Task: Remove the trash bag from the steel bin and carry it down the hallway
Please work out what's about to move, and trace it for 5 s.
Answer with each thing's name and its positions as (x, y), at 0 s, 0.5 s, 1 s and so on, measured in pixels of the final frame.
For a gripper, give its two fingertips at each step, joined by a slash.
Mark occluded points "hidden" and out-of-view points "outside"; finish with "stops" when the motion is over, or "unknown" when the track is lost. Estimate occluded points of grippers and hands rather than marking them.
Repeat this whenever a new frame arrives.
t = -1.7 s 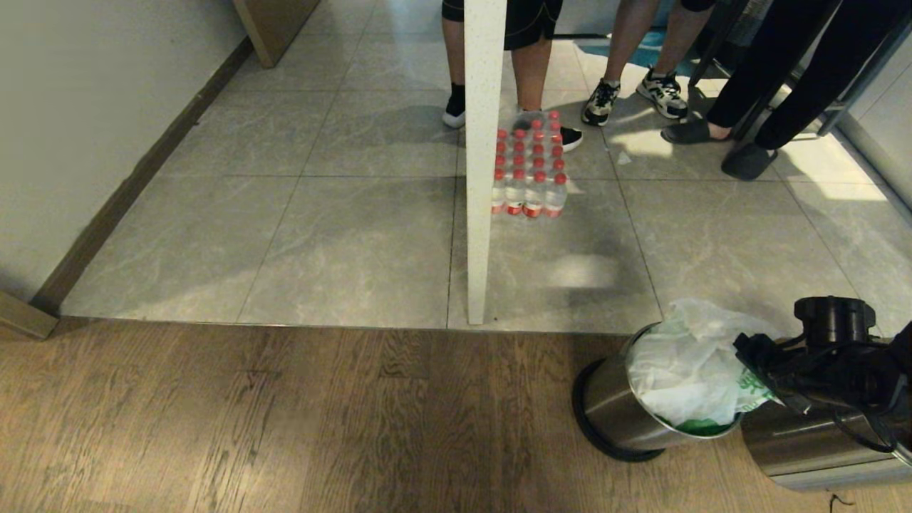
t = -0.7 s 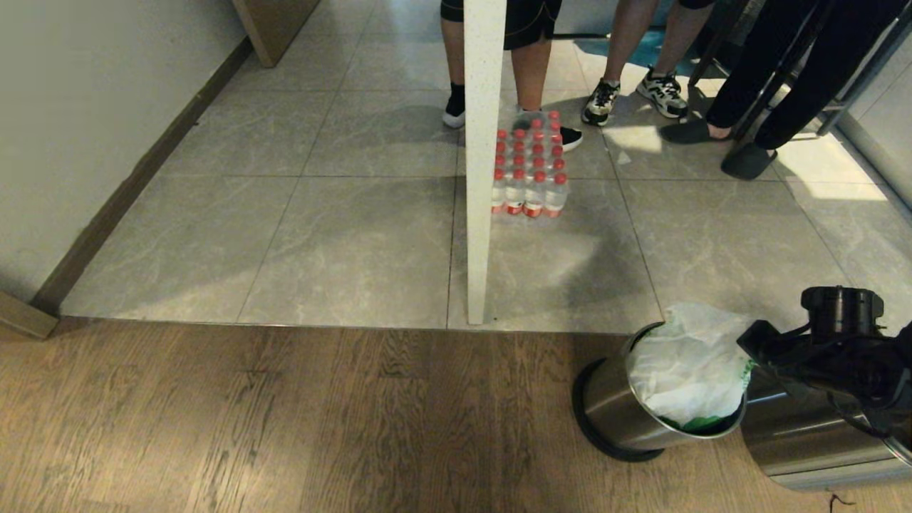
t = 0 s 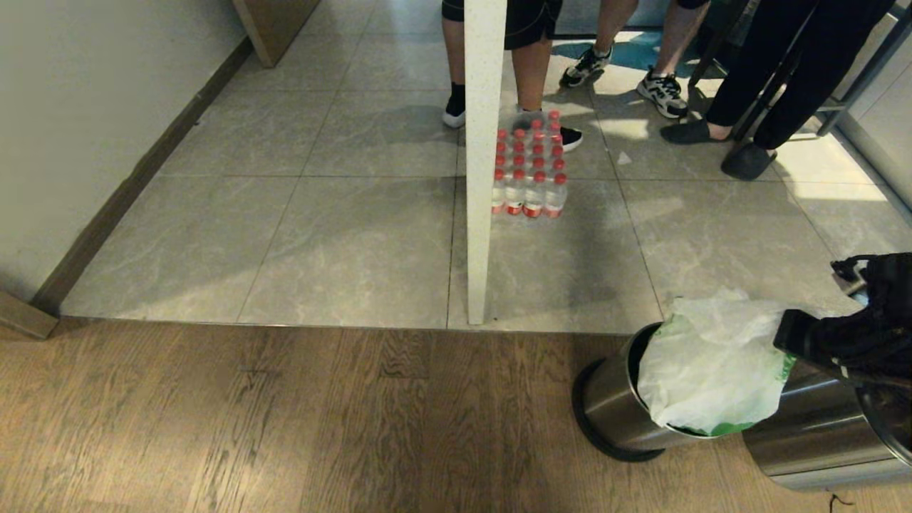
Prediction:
white plastic trash bag with green print: (714, 365) (766, 396) (802, 456) (817, 476) (819, 466) stops
robot's right gripper: (766, 336)/(767, 337) (813, 355)/(816, 355) (901, 508)/(904, 508) outside outside stops

